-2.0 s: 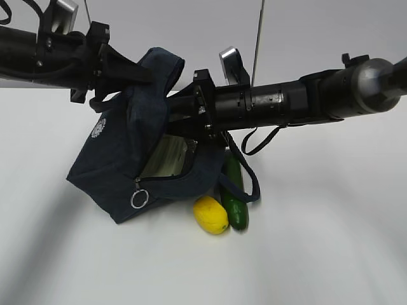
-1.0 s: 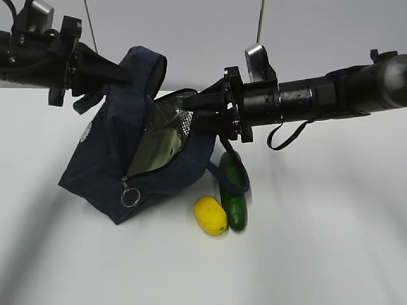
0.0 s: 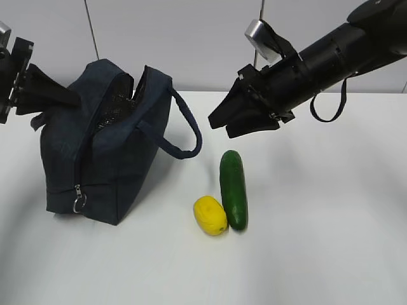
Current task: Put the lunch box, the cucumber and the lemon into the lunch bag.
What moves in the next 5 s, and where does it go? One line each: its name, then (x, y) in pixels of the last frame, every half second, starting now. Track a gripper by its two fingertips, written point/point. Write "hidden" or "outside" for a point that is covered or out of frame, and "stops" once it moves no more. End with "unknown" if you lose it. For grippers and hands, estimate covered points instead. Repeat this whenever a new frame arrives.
navy lunch bag: (104, 144) (94, 148) (93, 149) (92, 149) (92, 149) (92, 149) (92, 149) (92, 149) (94, 148) (99, 145) (104, 143)
green cucumber: (233, 190) (233, 190) (235, 190) (235, 190) (235, 190) (235, 190) (238, 193) (245, 196) (231, 171) (187, 118) (149, 87)
robot's left gripper: (77, 105)/(78, 105) (71, 121)/(71, 121) (71, 123)/(71, 123) (71, 123)/(71, 123) (71, 124)/(71, 123) (71, 124)/(71, 124) (71, 124)/(71, 124) (71, 124)/(71, 124) (76, 114)/(76, 113) (80, 100)/(80, 100) (80, 99)/(80, 99)
robot's right gripper: (212, 125)/(227, 134) (259, 151)/(281, 151) (240, 141)/(263, 143) (228, 159)/(255, 162) (217, 169)/(247, 172) (217, 176)/(247, 179) (223, 185)/(245, 187) (228, 194)/(247, 196) (226, 161)/(245, 163) (170, 88)/(188, 98) (129, 62)/(143, 79)

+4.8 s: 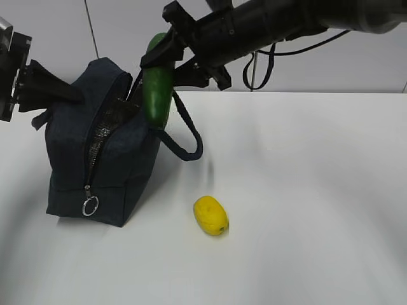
navy lunch bag: (103, 144) (107, 141) (110, 141) (111, 141) (110, 141) (105, 143) (100, 145) (93, 148) (89, 150) stops
green cucumber: (158, 81) (131, 98) (133, 105) (125, 121) hidden hidden hidden hidden hidden hidden hidden
robot's left gripper: (80, 100)/(80, 100) (81, 94)/(82, 94) (82, 90)/(82, 90) (82, 89)/(82, 89) (82, 89)/(83, 89) (81, 98)/(81, 97) (78, 107)/(78, 106) (69, 118)/(69, 118) (65, 125)/(65, 124) stops
robot's right gripper: (144, 66)/(159, 82) (121, 81)/(134, 98) (123, 91)/(136, 108) (117, 91)/(135, 112) (109, 90)/(130, 118) (118, 98)/(136, 120) (149, 107)/(173, 119) (184, 135)/(212, 134) (199, 175)/(227, 171) (199, 196)/(227, 190) (199, 209)/(225, 202)

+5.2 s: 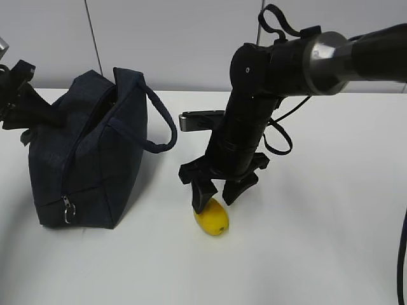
navy lunch bag: (88, 150) (88, 150) (88, 150) (89, 150) (90, 150) (95, 147) (102, 144) stops
yellow lemon: (211, 215) (212, 215) (212, 215) (213, 214) (215, 214) (188, 160) (147, 109) (130, 105) (108, 136) (100, 149) (98, 151)
robot's left gripper: (64, 124)/(64, 124) (64, 125)/(65, 124) (64, 124)/(65, 124) (65, 124)/(65, 124) (66, 125)/(66, 125) (74, 117)/(74, 116) (80, 99)/(80, 99) (81, 97)/(81, 97) (81, 97)/(81, 96) (81, 96)/(81, 96) (80, 101)/(80, 101)
robot's right gripper: (198, 208)/(223, 202) (196, 214)/(222, 208) (195, 220)/(220, 213) (197, 220)/(218, 214) (203, 225)/(223, 219) (181, 165)/(202, 161) (131, 104)/(154, 107) (112, 97)/(135, 105) (109, 98)/(140, 109) (109, 102)/(136, 112) (140, 101)/(167, 104)

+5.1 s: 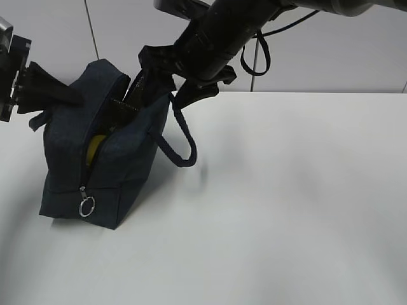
navy lunch bag: (102, 144) (99, 145) (99, 146) (103, 147) (122, 151) (167, 148) (208, 145) (225, 146) (228, 148) (229, 149) (232, 149)
pale green lunch box: hidden hidden hidden hidden hidden (178, 161) (214, 158) (229, 157) (233, 157) (234, 156) hidden
yellow lemon: (97, 151) (95, 152) (95, 152) (101, 153) (121, 155) (141, 156) hidden hidden hidden hidden hidden
robot's left gripper: (79, 102)/(80, 102) (78, 106)/(78, 106) (78, 106)/(78, 106) (84, 107)/(84, 107) (112, 111)/(112, 111) (141, 102)/(141, 102) (190, 98)/(190, 98) (199, 115)/(199, 115) (201, 108)/(201, 108) (201, 109)/(201, 108) (194, 116)/(200, 105)
robot's right gripper: (146, 103)/(174, 106) (141, 110)/(168, 116) (137, 112)/(163, 119) (147, 116)/(156, 118) (163, 131)/(163, 131) (212, 112)/(212, 112) (244, 98)/(244, 98) (250, 98)/(250, 98) (245, 110)/(245, 110) (236, 113)/(253, 107) (235, 110)/(256, 103)

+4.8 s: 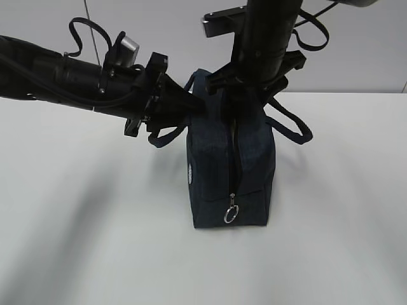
robot's left gripper: (199, 117)/(205, 108) (172, 107)/(176, 94) (136, 120)/(143, 112) (100, 151)/(113, 150) (100, 180)/(117, 181) (102, 175)/(116, 182) (81, 198)/(93, 207) outside outside outside outside
robot's right gripper: (234, 114)/(255, 107) (239, 86)/(261, 80) (259, 16)/(287, 10) outside (350, 61)/(371, 52) (356, 130)/(375, 120) (336, 156)/(355, 149) (324, 182)/(342, 175) (325, 198)/(342, 189) (327, 213)/(344, 204) (324, 215)/(341, 206)

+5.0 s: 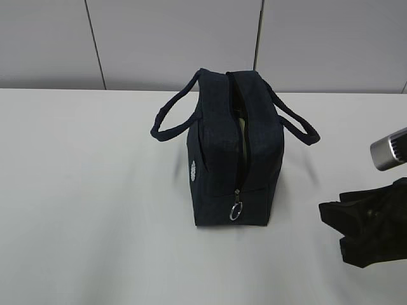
robot's right gripper: (323, 215)/(340, 206) (296, 229)/(312, 221) (252, 239)/(267, 227) (229, 232)/(244, 222) (226, 224)/(243, 216) (224, 227)/(241, 220) (228, 230)/(246, 225) (229, 236)/(247, 231) (220, 237)/(245, 228) (212, 221)/(237, 211) (210, 219)/(234, 209)

